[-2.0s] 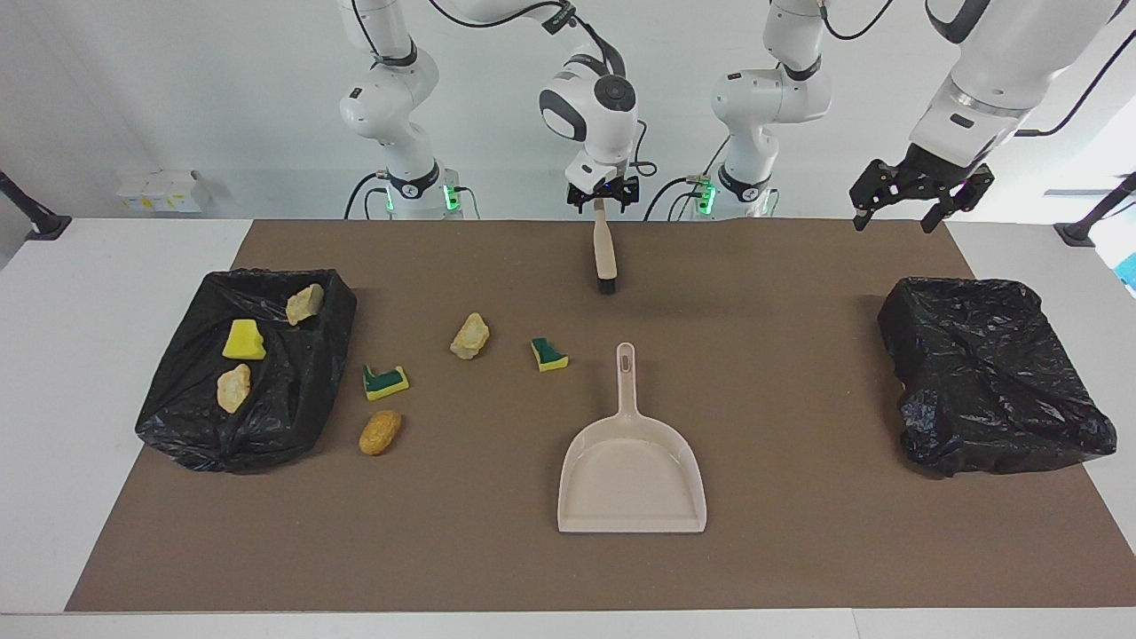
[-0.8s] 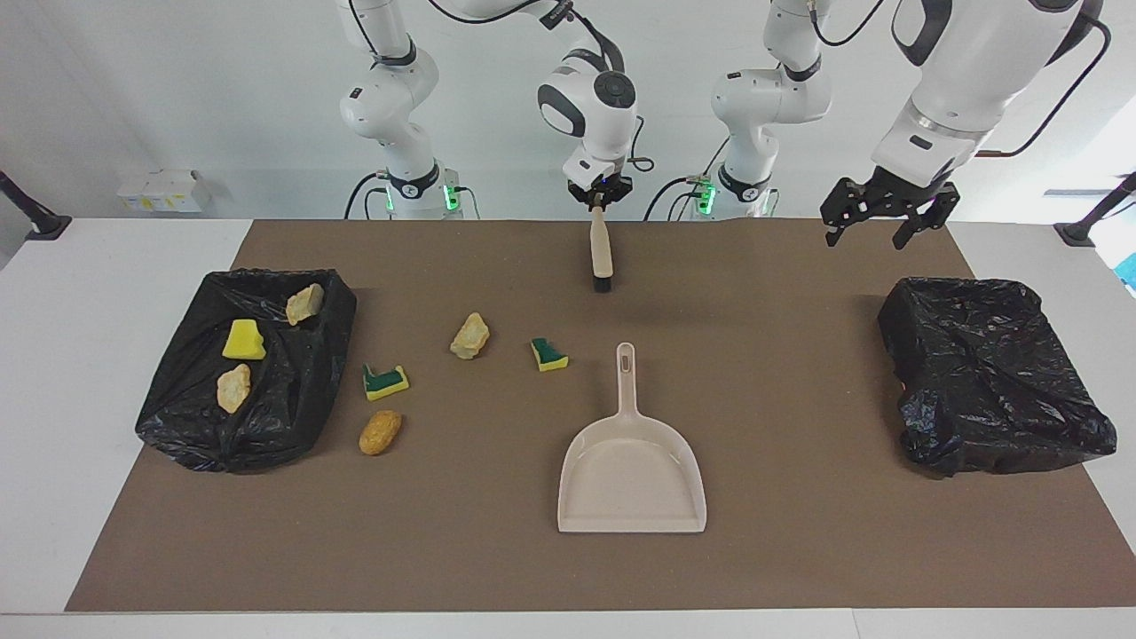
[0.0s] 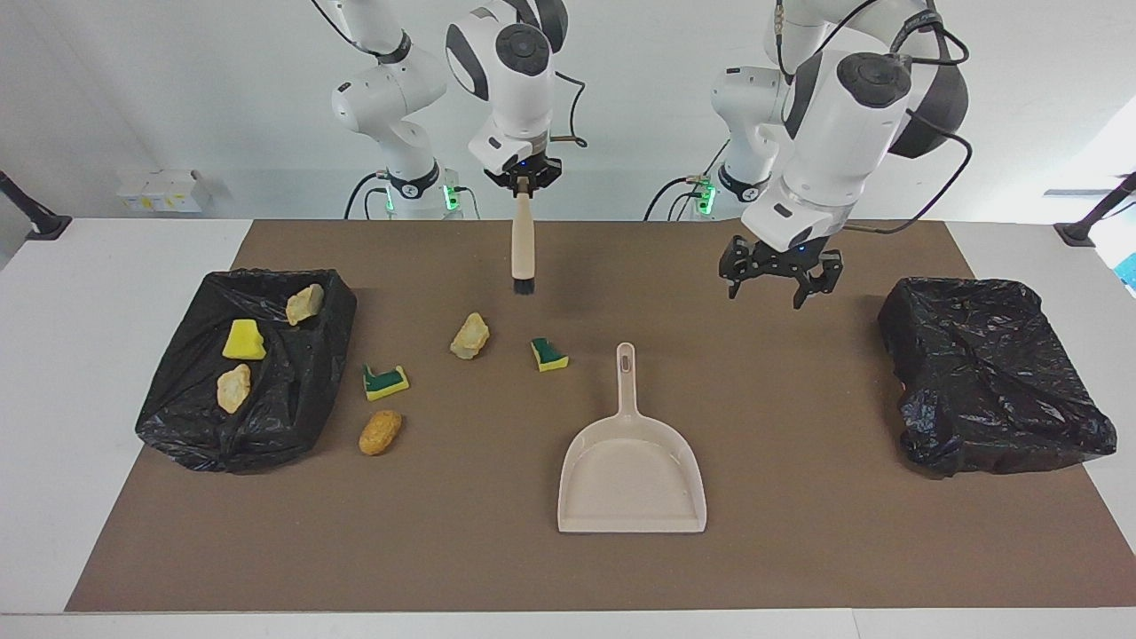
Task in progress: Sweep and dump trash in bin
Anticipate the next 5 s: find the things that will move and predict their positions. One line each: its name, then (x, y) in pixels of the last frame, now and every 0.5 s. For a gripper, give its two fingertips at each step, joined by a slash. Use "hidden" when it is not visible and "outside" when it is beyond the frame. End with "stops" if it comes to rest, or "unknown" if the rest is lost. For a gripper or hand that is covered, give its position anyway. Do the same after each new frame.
beige hand brush: (522, 241) (453, 275) (378, 323) (352, 385) (383, 397) (419, 394) (449, 385) (481, 363) (451, 358) (398, 364) (391, 364)
beige dustpan: (630, 467) (630, 467) (630, 467) (630, 467) (630, 467) (627, 468) (622, 471) (627, 445) (643, 412) (661, 381) (668, 353)
green and yellow sponge piece: (385, 382) (385, 382) (385, 382) (385, 382) (410, 375) (431, 367) (444, 361) (458, 360) (465, 360) stops
golden brown nugget: (380, 431) (380, 431) (380, 431) (380, 431) (407, 427) (436, 424) (449, 424) (445, 407) (439, 393) stops
robot's left gripper: (728, 302)/(787, 310) (658, 341)/(713, 348) (615, 356)/(667, 360) (598, 366)/(648, 371) (601, 372)/(647, 375) (616, 377)/(633, 378) (625, 379)/(642, 382) (666, 358)/(683, 365) (712, 336)/(726, 348) (746, 314)/(756, 328) (755, 304)/(762, 319)
robot's right gripper: (508, 198)/(521, 199) (402, 246)/(416, 247) (336, 304)/(350, 305) (333, 342)/(347, 342) (361, 350)/(375, 351) (415, 344)/(428, 344) (449, 336)/(461, 335) (483, 316)/(495, 315) (448, 299)/(461, 299) (375, 313)/(389, 314) (390, 313)/(403, 313)

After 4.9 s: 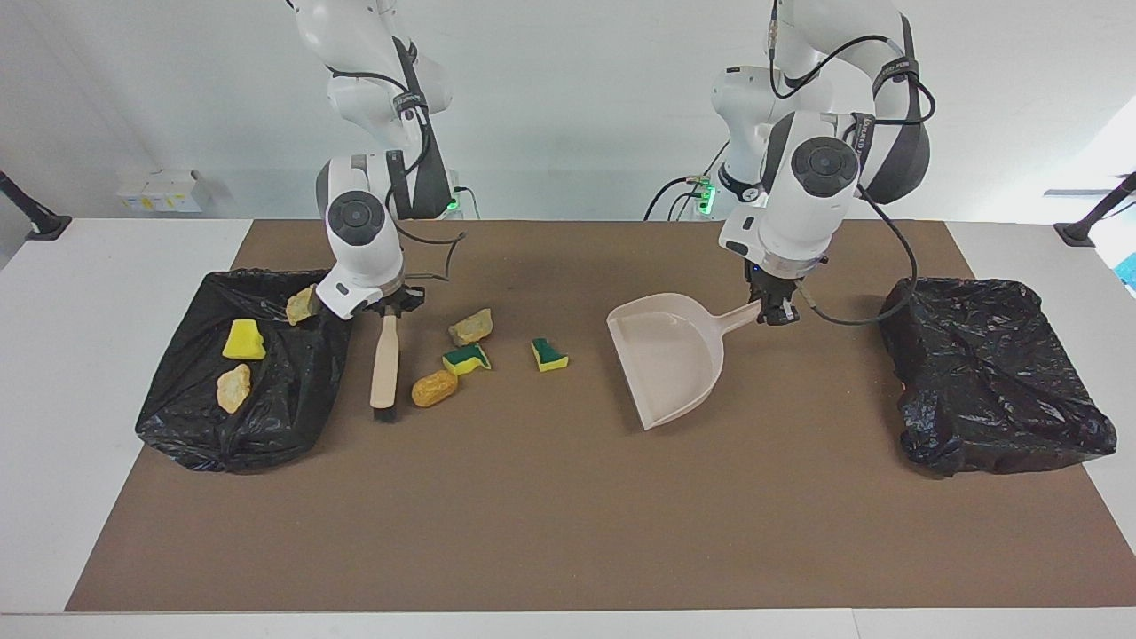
beige hand brush: (385, 364) (417, 364) (458, 363) (504, 360) (551, 349) (580, 336) (528, 309) (482, 298) (469, 298) (473, 303) (524, 309)
beige dustpan: (671, 355) (659, 348) (650, 350) stops
green and yellow sponge piece: (467, 359) (471, 357) (491, 351) (538, 349) (586, 343) (618, 336) (627, 335) stops
green and yellow sponge piece: (548, 355) (548, 355) (549, 355) (573, 352) (622, 344) (655, 339) (666, 337) stops
golden brown nugget: (435, 387) (447, 385) (480, 382) (527, 384) (580, 385) (615, 385) (630, 383) stops
pale yellow bread chunk: (470, 327) (471, 327) (475, 327) (480, 327) (481, 327) (481, 327) (481, 327) (481, 327) (481, 327) (492, 328) (540, 334)
robot's left gripper: (756, 305)/(764, 320) (740, 305)/(746, 319) (729, 314)/(734, 328) stops
robot's right gripper: (381, 314)/(394, 315) (410, 313)/(423, 314) (461, 316)/(473, 317) (506, 313)/(518, 314) (579, 302)/(591, 301) (604, 291)/(616, 290) (533, 255)/(546, 255) (474, 243)/(486, 245) (461, 245)/(472, 247) (496, 264)/(507, 266) (573, 278)/(584, 279)

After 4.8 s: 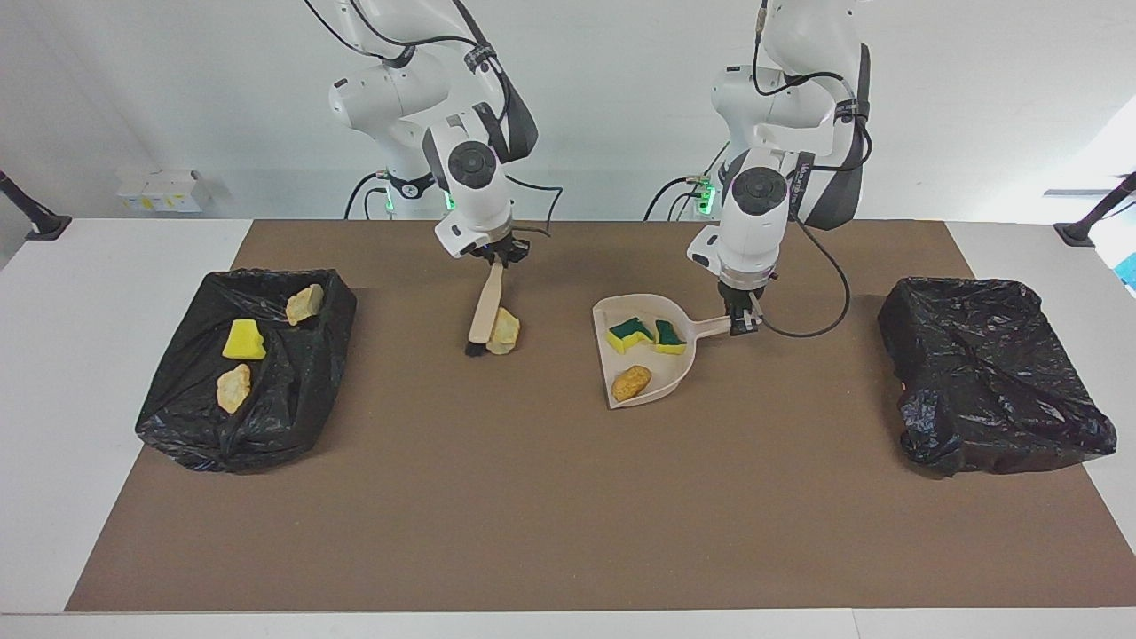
beige hand brush: (486, 307) (563, 312) (586, 305) (549, 290) (538, 296) (563, 311) (602, 299) (595, 295) (589, 284) (611, 272) (616, 273)
beige dustpan: (648, 348) (648, 348) (648, 348) (648, 348) (648, 348) (648, 348) (648, 348) (648, 348) (670, 352) (709, 362) (743, 369)
green and yellow sponge piece: (628, 334) (640, 331) (642, 329) (635, 327) (635, 327) (635, 327) (635, 327) (635, 327) (655, 332) (693, 343) (725, 349)
green and yellow sponge piece: (667, 337) (670, 336) (671, 335) (671, 335) (671, 335) (671, 335) (671, 335) (671, 335) (691, 342) (729, 357) (764, 363)
golden brown nugget: (632, 382) (632, 382) (632, 382) (632, 382) (632, 382) (632, 382) (632, 382) (632, 382) (650, 387) (683, 396) (718, 404)
pale yellow bread chunk: (502, 330) (577, 337) (612, 346) (599, 353) (600, 351) (607, 350) (629, 348) (630, 348) (650, 354) (683, 364) (718, 369)
robot's left gripper: (732, 320)/(736, 333) (732, 320)/(736, 334) (732, 320)/(736, 334) (732, 320)/(737, 334) (732, 320)/(737, 334) (732, 320)/(737, 334) (732, 320)/(737, 334) (733, 321)/(737, 334) (754, 328)/(758, 342) (800, 349)/(803, 363) (859, 354)/(864, 369)
robot's right gripper: (534, 274)/(545, 275) (611, 276)/(622, 277) (600, 262)/(611, 263) (556, 237)/(568, 239) (526, 247)/(538, 246) (552, 272)/(564, 270) (596, 259)/(607, 258) (579, 248)/(591, 248) (574, 238)/(586, 238) (602, 234)/(613, 233) (602, 237)/(613, 236)

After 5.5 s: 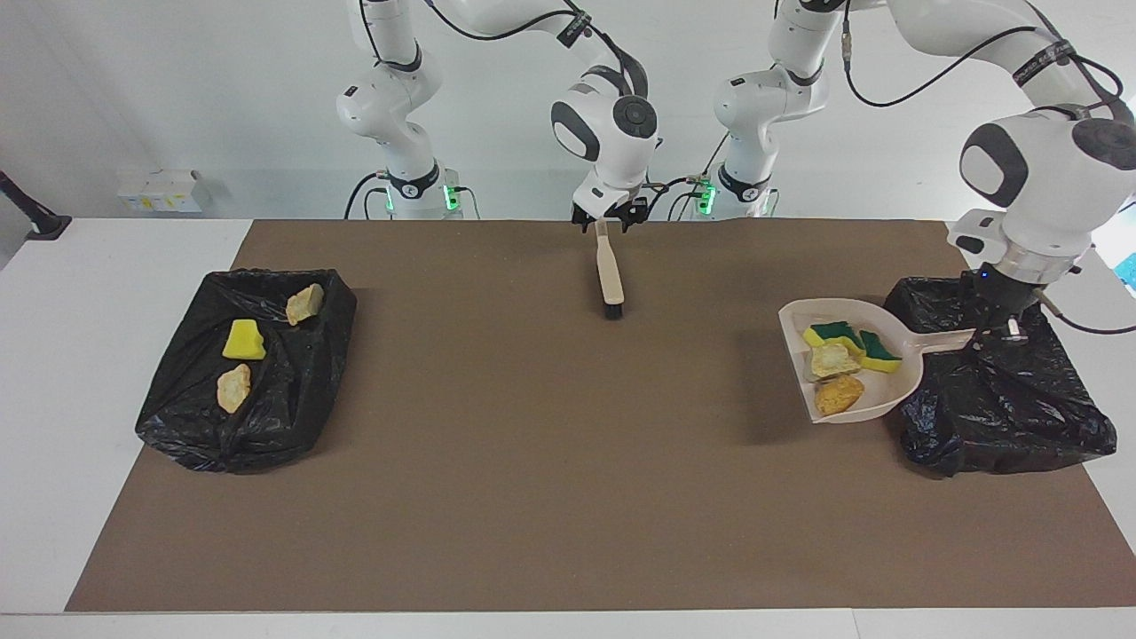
beige dustpan: (856, 355) (945, 337) (979, 330) (1053, 330) (1085, 331) (1113, 331) (1114, 328) (1112, 322) (1102, 318) (1096, 322) (1107, 323)
green and yellow sponge piece: (832, 337) (917, 320) (949, 313) (1024, 314) (1056, 313) (1088, 315) (1089, 312) (1075, 312) (1012, 325) (969, 330) (969, 330)
green and yellow sponge piece: (877, 351) (965, 332) (999, 325) (1081, 325) (1111, 318) (1132, 308) (1131, 303) (1125, 306) (1093, 315) (1072, 322) (1079, 323)
golden brown nugget: (838, 394) (936, 376) (972, 369) (1040, 364) (1041, 376) (1000, 410) stops
pale yellow bread chunk: (832, 357) (920, 343) (954, 336) (1023, 332) (1034, 338) (1016, 355) (1018, 354) (1026, 353) stops
robot's left gripper: (955, 337)/(963, 352) (1046, 311)/(1058, 326) (1119, 295)/(1132, 310) outside outside outside outside outside outside outside outside
robot's right gripper: (588, 231)/(620, 231) (558, 228)/(604, 228) (510, 237)/(562, 233) (437, 258)/(493, 246) (359, 275)/(417, 258) (269, 276)/(335, 268) (234, 267)/(301, 266) (243, 240)/(309, 241) (245, 241)/(312, 241) stops

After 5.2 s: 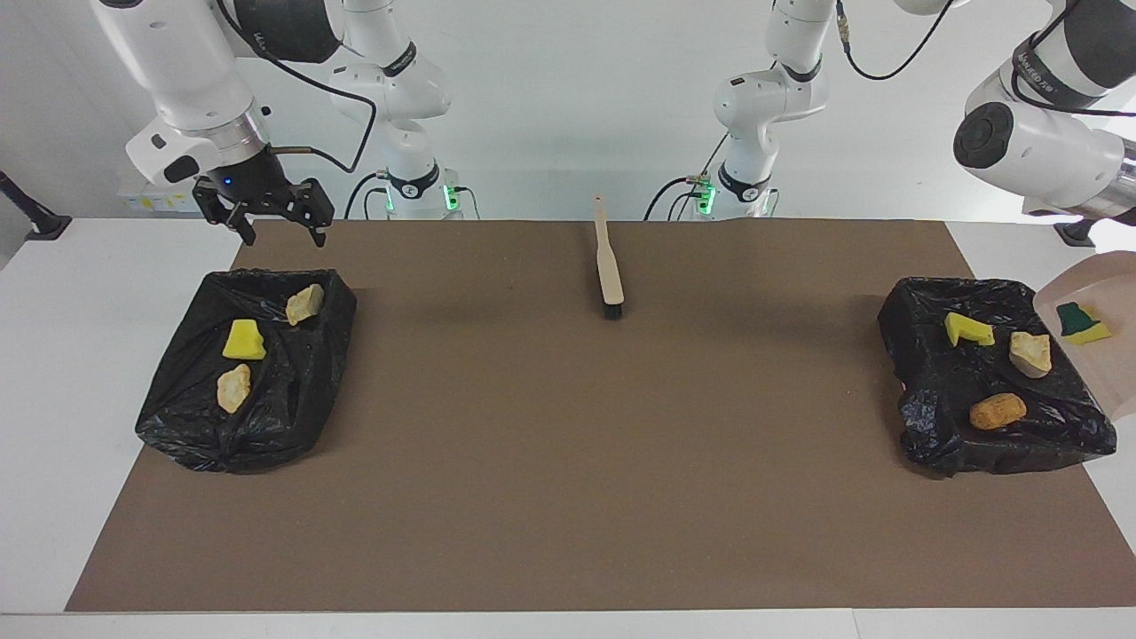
beige dustpan: (1111, 323) (1112, 320) (1104, 316) (1108, 299) (1080, 315) (1083, 309) (1010, 317) (943, 336) (843, 366) (774, 388) (662, 425)
green and yellow sponge piece: (1081, 323) (1080, 320) (1065, 316) (1042, 314) (1016, 374) stops
robot's left gripper: outside outside outside outside outside outside (1103, 215)/(1122, 225) (995, 260)/(1014, 269) (863, 297)/(880, 306) (748, 321)/(765, 326) (669, 335)/(686, 338)

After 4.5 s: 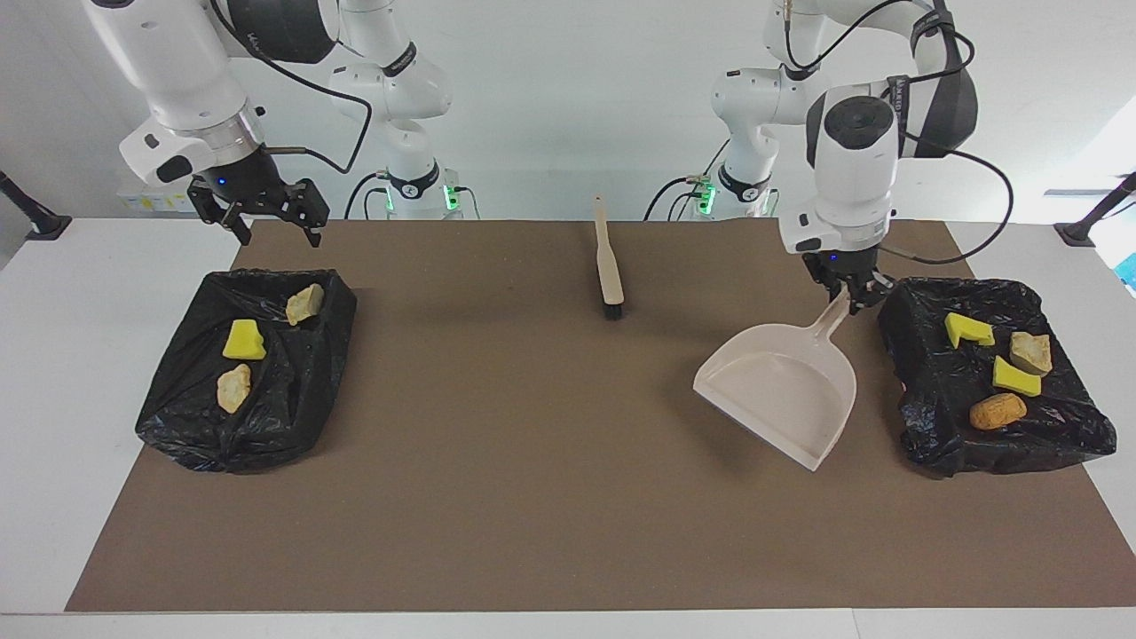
beige dustpan: (783, 385) (665, 424) (630, 435) (611, 445) (611, 452) (611, 458) stops
robot's left gripper: (755, 319)/(773, 325) (673, 334)/(690, 337) (625, 346)/(642, 348) (604, 362)/(620, 363) (601, 367)/(618, 368) (600, 373)/(619, 374) (589, 371)/(630, 373) (587, 370)/(636, 373) (644, 364)/(696, 361) (711, 323)/(767, 321) (799, 264)/(859, 265)

